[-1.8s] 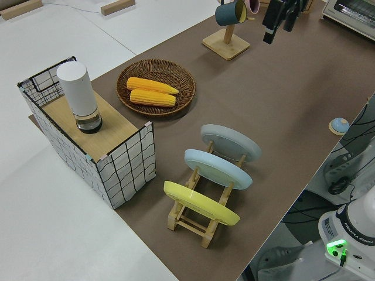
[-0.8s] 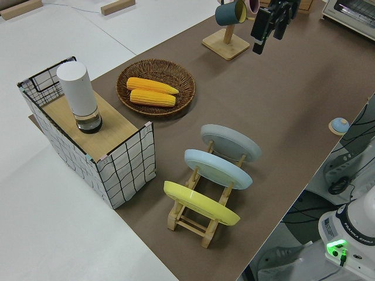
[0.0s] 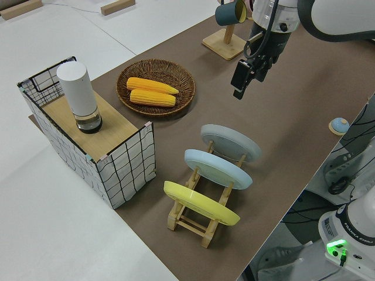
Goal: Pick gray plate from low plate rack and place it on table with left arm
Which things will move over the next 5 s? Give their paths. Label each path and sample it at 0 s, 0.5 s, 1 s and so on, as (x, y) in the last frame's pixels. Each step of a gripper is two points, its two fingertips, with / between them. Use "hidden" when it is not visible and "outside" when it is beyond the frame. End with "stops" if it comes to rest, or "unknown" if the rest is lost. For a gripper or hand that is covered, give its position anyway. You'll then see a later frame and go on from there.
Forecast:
gray plate: (231, 143) (231, 143) (231, 143) (231, 143) (232, 141) (233, 140) (233, 138) (235, 132) (241, 118) (253, 97) (270, 83)
robot's left gripper: (257, 80)/(237, 96) (252, 98)/(233, 114) (247, 113)/(227, 127) (242, 124)/(223, 139) (242, 128)/(223, 142) (235, 134)/(227, 140) (231, 135)/(229, 137) (232, 131)/(230, 133) (238, 111)/(236, 113) (251, 90)/(249, 92) (268, 76)/(266, 78)

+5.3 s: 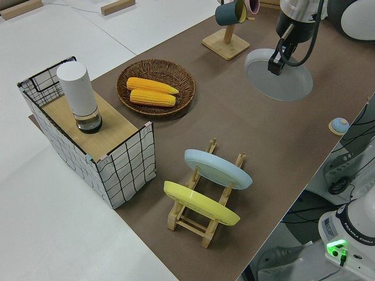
gray plate: (279, 75) hidden hidden hidden hidden hidden hidden hidden (270, 125) stops
robot's left gripper: (278, 69)/(276, 72) (288, 65)/(286, 68) (288, 73)/(286, 76) (280, 91)/(278, 94) (273, 108)/(270, 110) (264, 120)/(262, 123) (262, 123)/(259, 126) (264, 120)/(252, 131) (260, 106)/(242, 123) (257, 72)/(238, 89) (266, 39)/(245, 54)

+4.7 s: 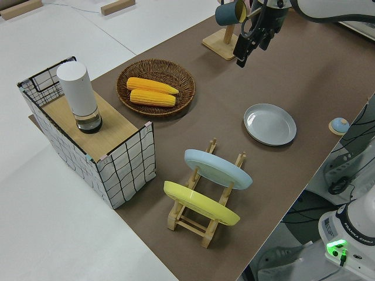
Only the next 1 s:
robot's left gripper: (261, 50)/(240, 66) (269, 37)/(247, 51) (268, 38)/(246, 51)

